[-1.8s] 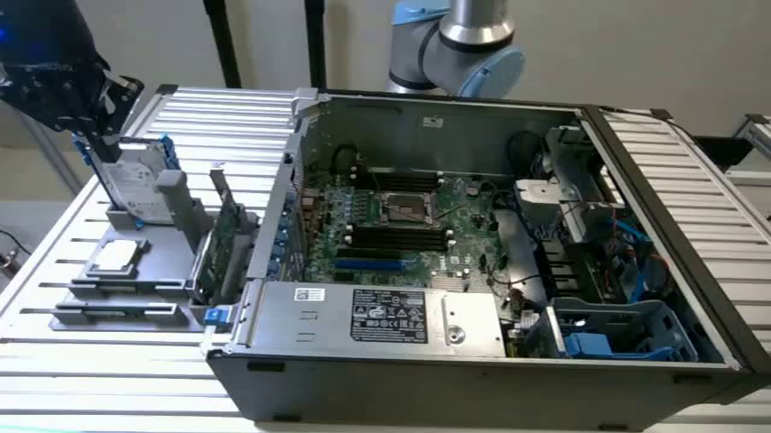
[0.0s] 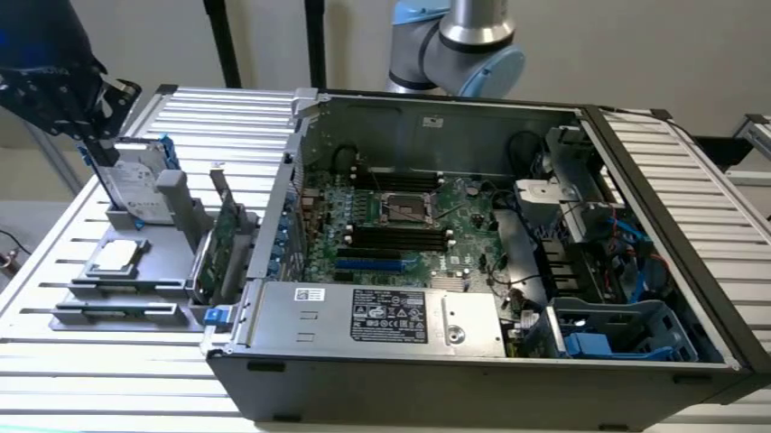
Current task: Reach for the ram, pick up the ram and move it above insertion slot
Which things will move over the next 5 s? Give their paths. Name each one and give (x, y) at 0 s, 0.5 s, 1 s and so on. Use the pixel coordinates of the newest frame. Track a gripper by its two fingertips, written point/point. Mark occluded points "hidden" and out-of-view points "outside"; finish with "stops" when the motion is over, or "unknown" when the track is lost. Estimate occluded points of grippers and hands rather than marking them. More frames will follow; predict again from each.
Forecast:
gripper: (110, 164)/(110, 164) (102, 180)/(102, 180) (95, 199)/(95, 199) (90, 217)/(89, 217) (87, 224)/(87, 224) (87, 226)/(87, 226) stops

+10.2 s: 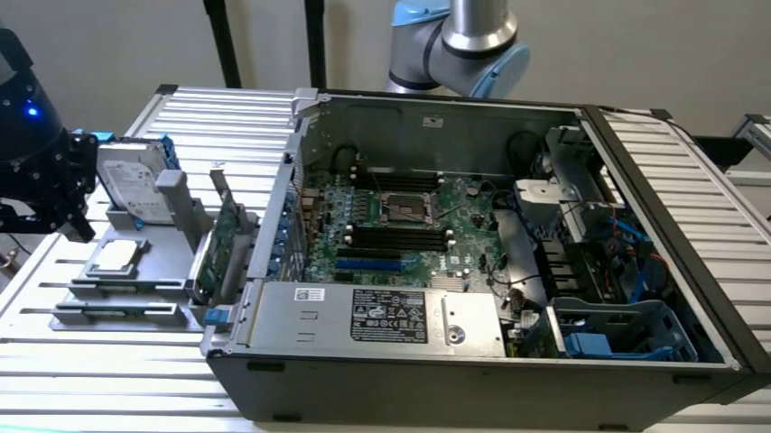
gripper: (84, 240)/(84, 240) (87, 236)/(80, 244) (92, 232)/(76, 252) (96, 238)/(79, 258) (99, 244)/(83, 264) (102, 250)/(87, 270) (106, 256)/(90, 276) (108, 263)/(93, 283) (110, 270)/(95, 290) (113, 278)/(98, 298) (116, 283)/(102, 303)

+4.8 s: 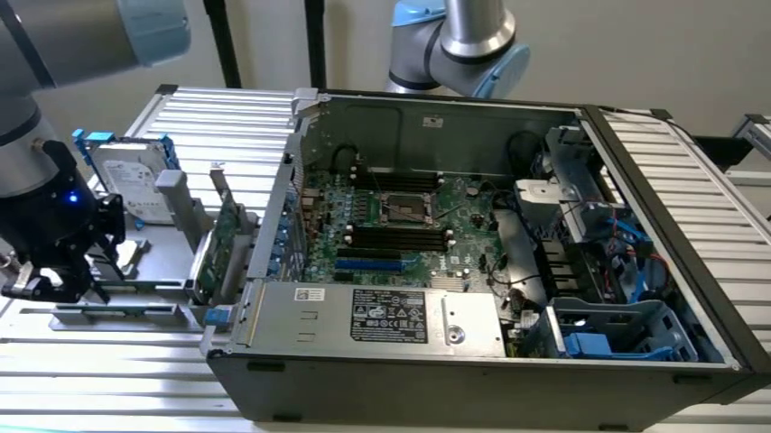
gripper: (114, 281)/(100, 301) (118, 286)/(104, 306) (121, 290)/(107, 310) (124, 294)/(111, 314) (127, 298)/(114, 318) stops

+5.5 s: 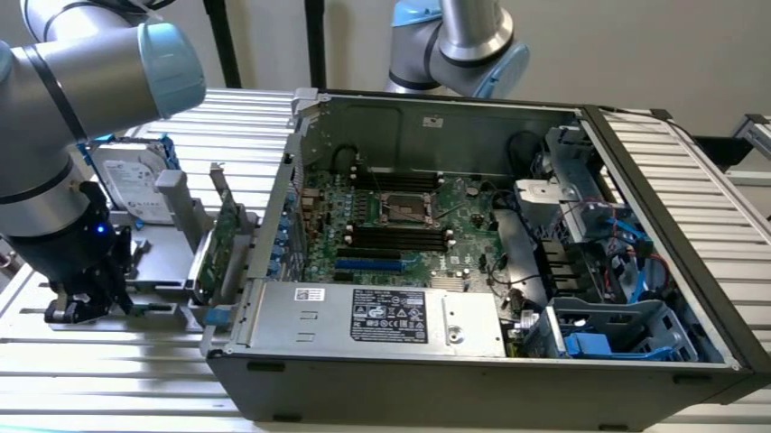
green RAM module: (117, 310) (117, 310) (117, 310) (117, 310) (117, 310) (117, 310) (115, 308) (112, 303) (106, 295) (100, 285) (100, 275)
gripper: (124, 307)/(119, 318) (123, 310)/(121, 314) (122, 311)/(121, 313) (122, 311)/(121, 313) (122, 311)/(121, 313) (122, 311)/(121, 313) (121, 309)/(120, 311) (118, 305)/(117, 307) (113, 298)/(112, 301) (106, 288)/(105, 290) (102, 276)/(101, 279)

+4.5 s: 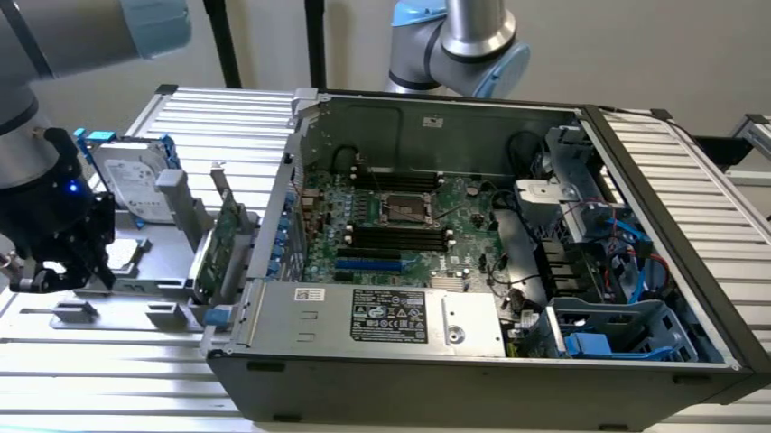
green RAM module: (100, 285) (100, 275) (103, 263) (110, 248) (125, 233) (139, 218) (147, 202) (158, 189) (181, 188) (207, 188) (233, 188)
gripper: (106, 288)/(105, 290) (102, 276)/(101, 279) (105, 264)/(103, 266) (112, 251)/(110, 253) (123, 237)/(122, 239) (137, 222)/(136, 225) (151, 206)/(150, 209) (165, 190)/(164, 192) (189, 187)/(188, 189) (215, 187)/(214, 189) (241, 187)/(240, 190)

